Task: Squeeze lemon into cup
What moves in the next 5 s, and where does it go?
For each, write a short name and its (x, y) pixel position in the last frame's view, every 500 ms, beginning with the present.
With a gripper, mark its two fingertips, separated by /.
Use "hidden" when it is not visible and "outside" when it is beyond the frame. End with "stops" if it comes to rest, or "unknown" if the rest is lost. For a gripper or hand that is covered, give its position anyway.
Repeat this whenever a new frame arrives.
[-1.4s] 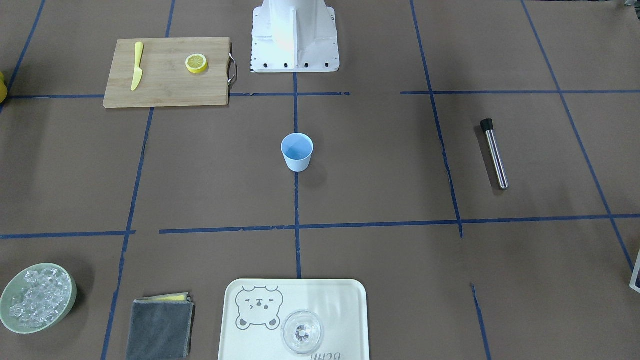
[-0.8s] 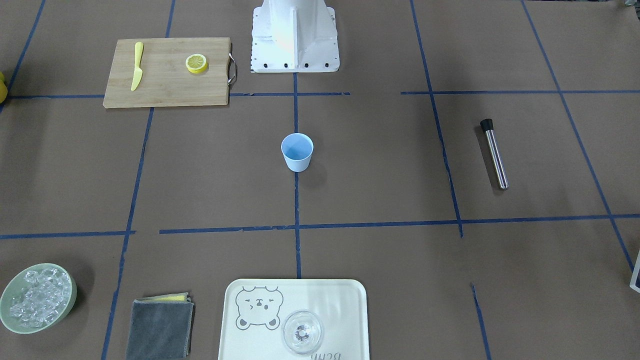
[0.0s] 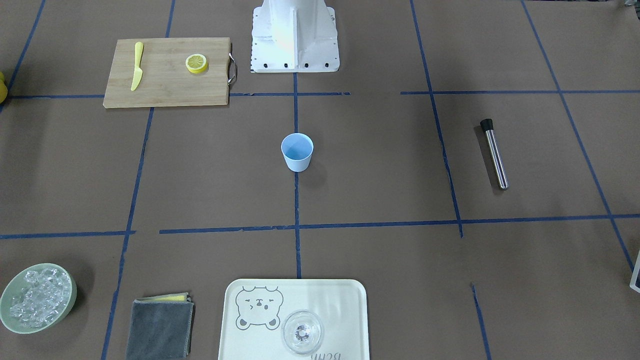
robot's right gripper: outside outside outside outside (95, 77)/(57, 88) (173, 58)/(139, 67) (200, 48)/(169, 54) (211, 54)/(181, 59) (212, 57)/(182, 62) (213, 60)/(184, 64) (210, 64)/(185, 68)

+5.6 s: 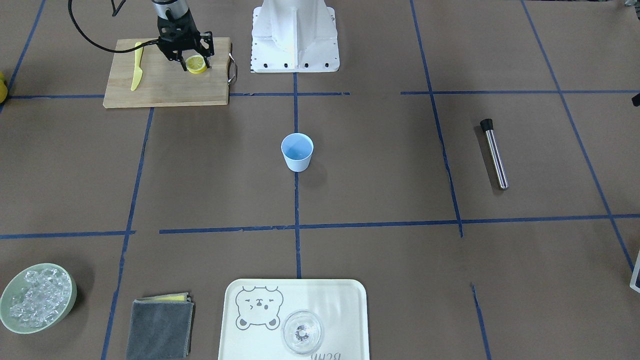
lemon slice: (195, 62) (193, 62) (192, 61) (193, 57) (194, 54) (203, 58) (232, 86) (263, 110) (282, 126) (290, 135) (295, 143)
lemon slice: (196, 64) (194, 64) (191, 65) (183, 67) (176, 69) (171, 71) stops
robot's right gripper: (207, 67)/(187, 70) (204, 67)/(187, 69) (199, 62)/(182, 64) (199, 57)/(181, 59) (197, 53)/(179, 55) (213, 55)/(195, 58) (240, 83)/(222, 86) (277, 115)/(257, 116) (299, 134)/(278, 135) (305, 142)/(285, 143) (310, 141)/(280, 142)

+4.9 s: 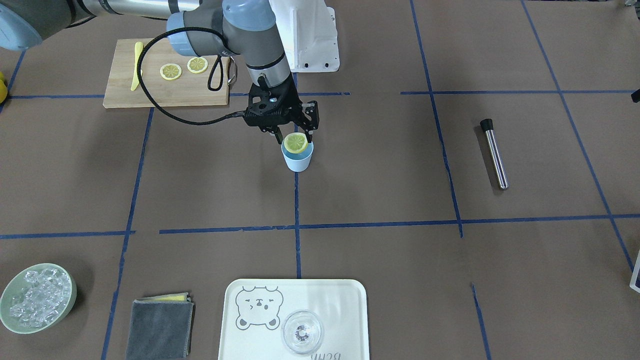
steel muddler with black tip: (494, 154) (494, 154) (494, 154) (494, 154) (494, 154) (493, 154) (492, 153) (491, 152) (479, 145) (451, 132) (381, 127)
robot's left gripper: outside/(634, 100) outside/(633, 101) (636, 136)/(600, 122) (584, 155)/(549, 148) (544, 169)/(512, 164) (526, 171)/(496, 166) (509, 166)/(482, 162) (497, 164)/(483, 162) (492, 160)/(482, 158) (452, 142)/(441, 139) (349, 127)/(337, 121)
robot's right gripper: (307, 143)/(283, 144) (309, 142)/(274, 143) (242, 145)/(205, 147) (140, 146)/(101, 153) (99, 141)/(59, 150) (98, 141)/(57, 149) (98, 140)/(58, 149) (99, 140)/(58, 149) (99, 139)/(58, 148) (95, 131)/(54, 140) (87, 125)/(46, 135)

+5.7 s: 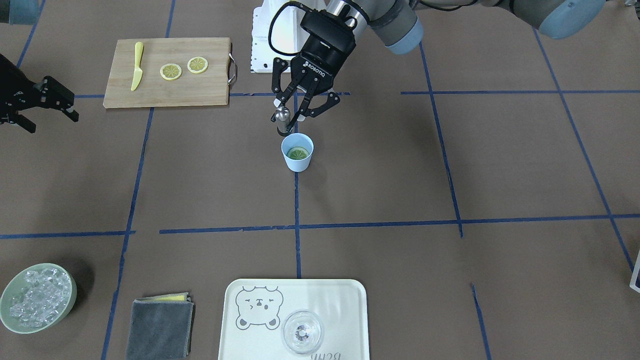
steel muddler with black tip: (283, 121) (287, 124) (292, 127) (293, 130) (292, 133) (291, 136) (291, 137) (286, 126) (288, 111) (292, 96) (308, 97)
robot's left gripper: (286, 129)/(273, 121) (297, 129)/(285, 122) (296, 131)/(285, 125) (292, 132)/(281, 126) (290, 136)/(280, 131) (291, 139)/(281, 134) (291, 140)/(282, 134) (288, 133)/(278, 127) (279, 99)/(268, 92) (282, 78)/(269, 72) (306, 101)/(294, 97)

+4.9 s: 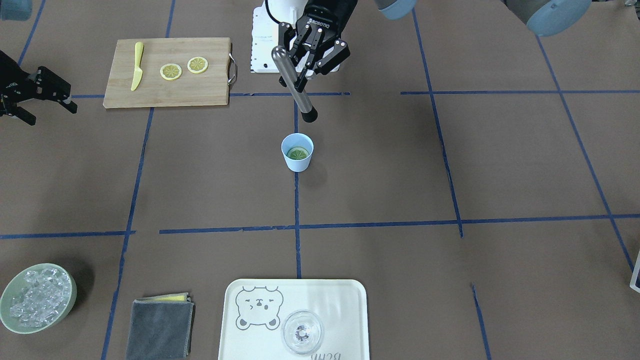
steel muddler with black tip: (295, 85) (346, 130) (395, 141) (444, 148) (488, 154) (492, 155) stops
robot's left gripper: (297, 90)/(284, 85) (343, 138)/(332, 133) (417, 162)/(406, 157) (476, 164)/(465, 162) (495, 163)/(484, 163) (500, 163)/(490, 163) stops

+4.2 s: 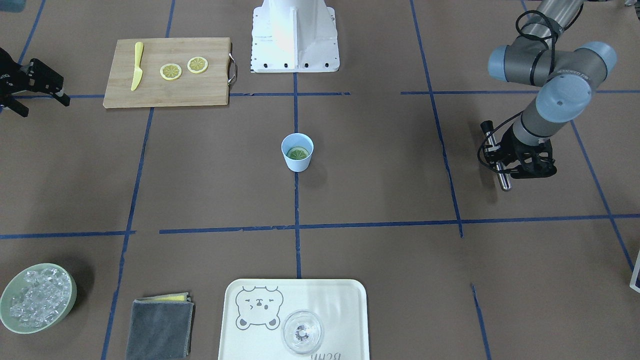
robot's left gripper: (501, 165)/(491, 165) (501, 166)/(490, 166) (509, 163)/(482, 164) (519, 150)/(484, 149) (599, 137)/(561, 128) outside/(632, 119) outside outside outside stops
robot's right gripper: (67, 103)/(29, 113) (67, 103)/(29, 113) (67, 103)/(29, 113) (53, 104)/(14, 113) outside outside stops

